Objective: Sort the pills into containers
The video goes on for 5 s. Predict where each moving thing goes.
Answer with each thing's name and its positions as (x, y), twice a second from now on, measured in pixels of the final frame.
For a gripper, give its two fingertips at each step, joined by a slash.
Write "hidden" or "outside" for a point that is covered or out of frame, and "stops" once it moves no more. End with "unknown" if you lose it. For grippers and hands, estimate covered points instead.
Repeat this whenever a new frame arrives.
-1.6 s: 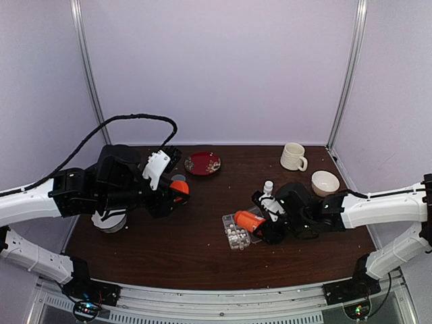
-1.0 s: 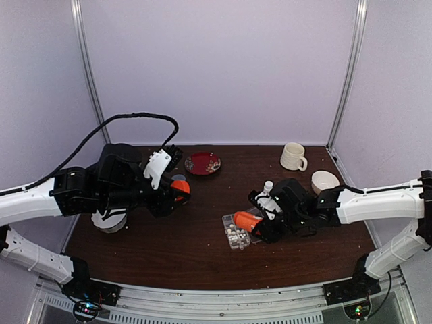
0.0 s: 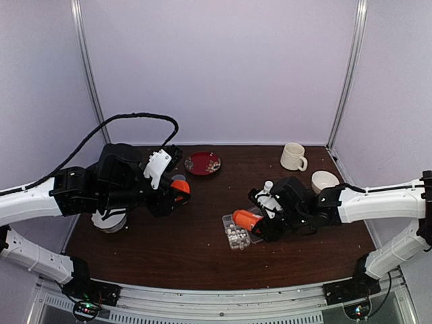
orange pill bottle: (248, 220) (247, 220) (248, 220) (255, 213) (253, 199) (251, 184) (248, 170) (246, 174) (239, 170) (237, 172) (235, 174)
orange bottle cap: (180, 190) (180, 190) (180, 190) (182, 188) (191, 173) (201, 157) (211, 143) (215, 150) (213, 156) (214, 162) (214, 164)
left gripper: (190, 196)/(172, 191) (190, 197)/(172, 191) (190, 197)/(172, 191) (192, 194)/(174, 189) (200, 178)/(186, 174) (208, 161)/(198, 157) (218, 146)/(211, 142) (221, 154)/(215, 149) (219, 162)/(213, 155) (224, 167)/(215, 159) (225, 167)/(215, 160)
right gripper: (252, 232)/(261, 216) (252, 232)/(260, 216) (253, 232)/(261, 216) (259, 228)/(271, 213) (257, 218)/(270, 198) (255, 207)/(270, 181) (253, 196)/(269, 166) (251, 199)/(267, 170) (244, 193)/(258, 166) (242, 194)/(256, 168) (243, 194)/(256, 170)

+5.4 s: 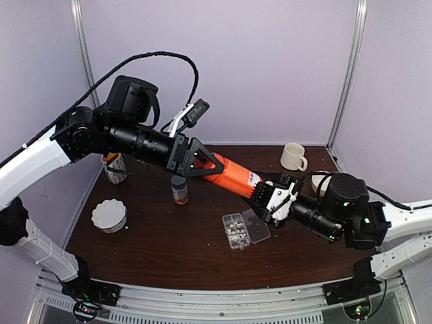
orange pill bottle: (234, 177) (234, 185) (232, 193) (231, 192) (234, 182) (243, 182) (244, 185) (236, 183) (235, 181) (234, 181) (229, 186)
orange bottle cap: (213, 167) (212, 174) (210, 184) (208, 184) (213, 173) (222, 175) (221, 178) (214, 178) (213, 176) (212, 174) (205, 179)
left gripper: (223, 169)/(213, 161) (218, 182)/(212, 165) (210, 196)/(215, 172) (204, 196)/(218, 174) (204, 196)/(217, 171) (206, 200)/(204, 150) (210, 157)/(195, 140) (220, 167)/(211, 162) (220, 170)/(212, 165) (218, 175)/(211, 167) (207, 192)/(212, 166)
right gripper: (242, 196)/(254, 172) (241, 206)/(252, 180) (243, 213)/(253, 188) (246, 208)/(257, 187) (249, 196)/(261, 178) (256, 200)/(267, 179) (254, 203)/(262, 177) (247, 201)/(255, 174) (246, 200)/(254, 172) (245, 199)/(253, 172) (243, 205)/(253, 179)

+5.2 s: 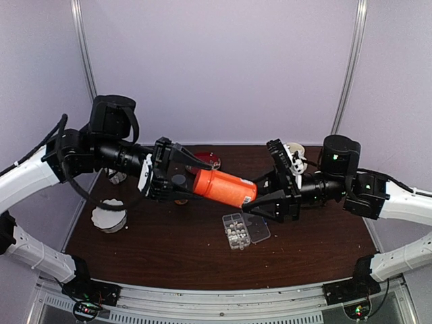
orange pill bottle: (227, 188) (226, 193) (231, 195) (235, 186) (226, 183) (224, 181) (222, 178) (220, 181) (220, 181) (177, 193) (162, 214)
orange bottle cap: (202, 182) (202, 188) (208, 191) (212, 182) (202, 180) (201, 177) (199, 174) (198, 175) (197, 174) (167, 186) (159, 203)
left gripper: (203, 198)/(213, 167) (200, 209)/(212, 177) (191, 200)/(193, 148) (196, 156)/(189, 151) (208, 168)/(201, 165) (207, 169)/(201, 166) (206, 165)/(199, 165) (209, 169)/(201, 167) (214, 178)/(204, 170) (178, 189)/(169, 181) (167, 214)/(155, 208)
right gripper: (242, 207)/(253, 182) (243, 207)/(253, 185) (246, 209)/(256, 186) (248, 203)/(257, 176) (239, 201)/(246, 173) (237, 199)/(243, 171) (234, 195)/(241, 169) (233, 198)/(242, 171) (233, 198)/(242, 171) (240, 210)/(247, 176) (267, 214)/(253, 196)

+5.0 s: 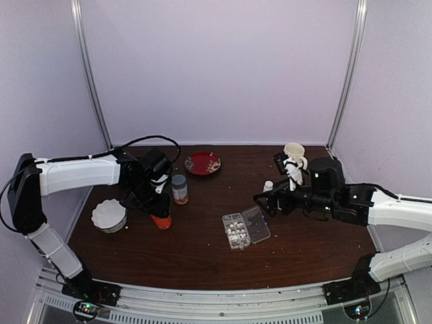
left gripper: (166, 216)/(154, 210) (169, 215)/(152, 208) (171, 213)/(157, 204) (201, 238)/(205, 224) (212, 241)/(217, 228) (220, 243)/(227, 230) (224, 243)/(232, 231) (227, 238)/(234, 229) (233, 231)/(237, 225) (238, 235)/(242, 230) (234, 236)/(239, 231)
right gripper: (269, 214)/(253, 197) (278, 219)/(266, 204) (287, 231)/(280, 220) (284, 240)/(276, 231) (279, 240)/(271, 230) (269, 238)/(262, 230) (252, 236)/(248, 232) (245, 237)/(241, 234) (246, 237)/(242, 233) (249, 237)/(244, 232) (253, 238)/(247, 232)

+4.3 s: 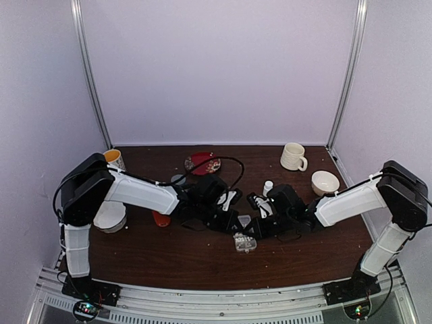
left gripper: (239, 234)/(243, 229) (236, 236)/(240, 230) (232, 237)/(236, 231) (229, 238)/(234, 232) (228, 236)/(232, 230) (226, 237)/(230, 231) (225, 236)/(229, 230) (226, 235)/(230, 229) (215, 221)/(222, 213) (180, 211)/(187, 199) (165, 213)/(169, 200)
right gripper: (247, 236)/(243, 232) (251, 238)/(246, 232) (256, 239)/(250, 232) (257, 240)/(251, 232) (251, 238)/(245, 230) (248, 237)/(243, 230) (248, 236)/(242, 228) (251, 236)/(245, 227) (260, 234)/(253, 222) (271, 227)/(261, 211) (279, 222)/(268, 202)

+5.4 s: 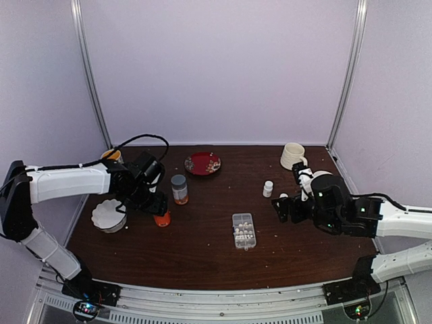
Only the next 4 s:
orange pill bottle: (161, 213) (183, 207) (197, 204) stops
orange bottle cap: (159, 202) (182, 196) (196, 192) hidden (196, 196) stops
left gripper: (165, 215)/(160, 202) (186, 209)/(183, 195) (201, 207)/(203, 192) (184, 203)/(190, 184) (139, 191)/(142, 171) (112, 199)/(110, 180) (113, 198)/(113, 179) stops
right gripper: (282, 221)/(272, 201) (285, 222)/(275, 201) (289, 222)/(280, 200) (303, 216)/(297, 193) (322, 206)/(320, 182) (326, 202)/(326, 180) (325, 195)/(325, 174) (325, 191)/(325, 171) (325, 191)/(325, 171)

